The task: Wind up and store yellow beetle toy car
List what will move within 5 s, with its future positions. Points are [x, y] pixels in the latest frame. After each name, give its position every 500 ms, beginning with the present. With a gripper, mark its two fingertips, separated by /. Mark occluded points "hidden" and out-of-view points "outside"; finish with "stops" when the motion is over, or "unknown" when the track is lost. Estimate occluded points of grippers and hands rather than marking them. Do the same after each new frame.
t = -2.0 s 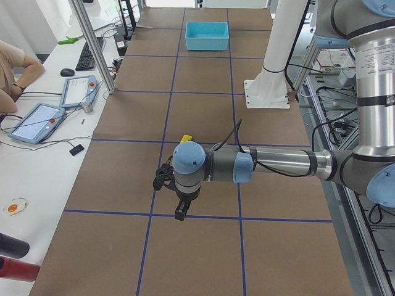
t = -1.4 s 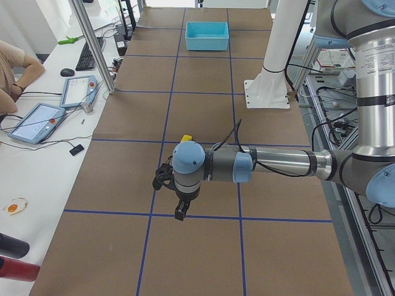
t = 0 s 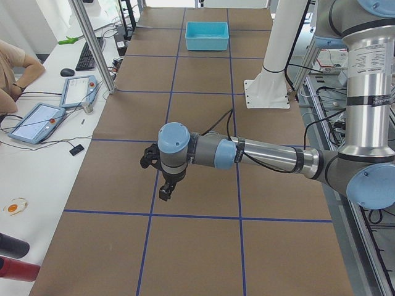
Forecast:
robot's left gripper: [168, 197]/[180, 178] [159, 171]/[174, 157] [172, 141]/[188, 132] [185, 126]/[202, 121] [187, 124]/[204, 125] [188, 131]/[204, 133] [181, 135]/[197, 138] [175, 134]/[190, 137] stops

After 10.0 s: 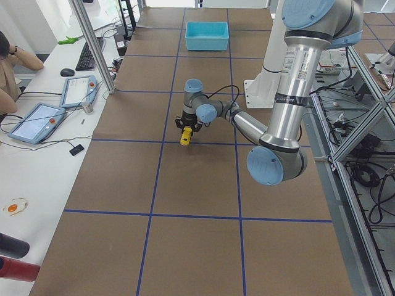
yellow beetle toy car: [186, 136] [188, 135] [189, 135] [189, 135] [189, 137] [189, 139] [190, 140] [190, 142] [191, 144] [192, 146] [193, 148]
robot's left gripper: [183, 133]/[191, 135] [183, 132]/[192, 133] [185, 131]/[194, 132] [186, 132]/[194, 134] [186, 134]/[194, 135] [185, 136]/[194, 137] [186, 138]/[195, 140] [187, 140]/[196, 142] [188, 141]/[196, 143] stops

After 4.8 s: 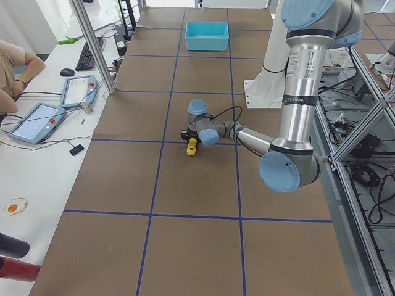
yellow beetle toy car: [192, 147] [193, 149] [196, 139] [200, 122] [203, 106] [205, 95] [206, 88] stops
robot's left gripper: [189, 143]/[197, 145] [190, 145]/[198, 147] [191, 148]/[200, 150] [186, 147]/[201, 150] [183, 148]/[199, 151] [173, 154]/[190, 155] [159, 172]/[178, 168] [153, 203]/[172, 190] [157, 221]/[169, 201] [158, 223]/[167, 201] [158, 225]/[167, 203]
robot's right gripper: [201, 8]/[200, 4] [201, 8]/[199, 4] [201, 8]/[199, 4] [201, 8]/[199, 4] [201, 8]/[199, 4] [201, 8]/[199, 4] [200, 4]/[198, 1] outside outside [184, 5]/[179, 1] [182, 18]/[174, 15]

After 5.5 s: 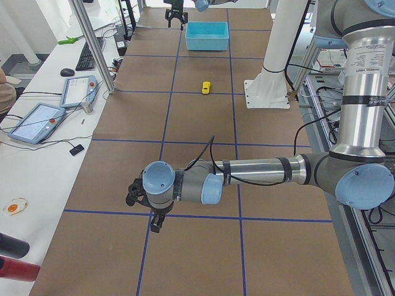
robot's right gripper: [181, 31]/[170, 28] [184, 41]/[172, 39] [182, 47]/[169, 43] [179, 44]/[167, 40] [186, 54]/[173, 51] [199, 68]/[186, 65] [206, 76]/[193, 74] [211, 82]/[197, 81] [213, 86]/[200, 85] [212, 88]/[200, 87] [210, 89]/[203, 88]

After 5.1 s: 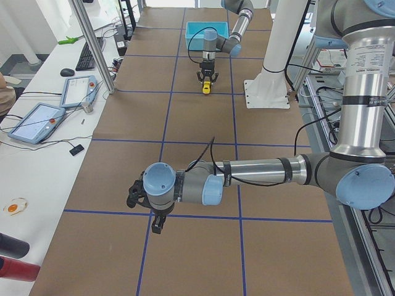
yellow beetle toy car: [207, 87] [199, 69] [190, 52] [182, 34] [192, 29] [201, 25] [204, 26] [206, 27] [205, 31] [205, 34] [206, 36]
robot's right gripper: [209, 89]/[203, 88] [199, 80]/[193, 79] [179, 56]/[173, 54] [183, 36]/[177, 35] [196, 29]/[190, 28] [206, 26]/[201, 25] [213, 25]/[207, 25] [210, 28]/[204, 28] [207, 32]/[202, 32] [207, 37]/[202, 37] [210, 39]/[204, 39]

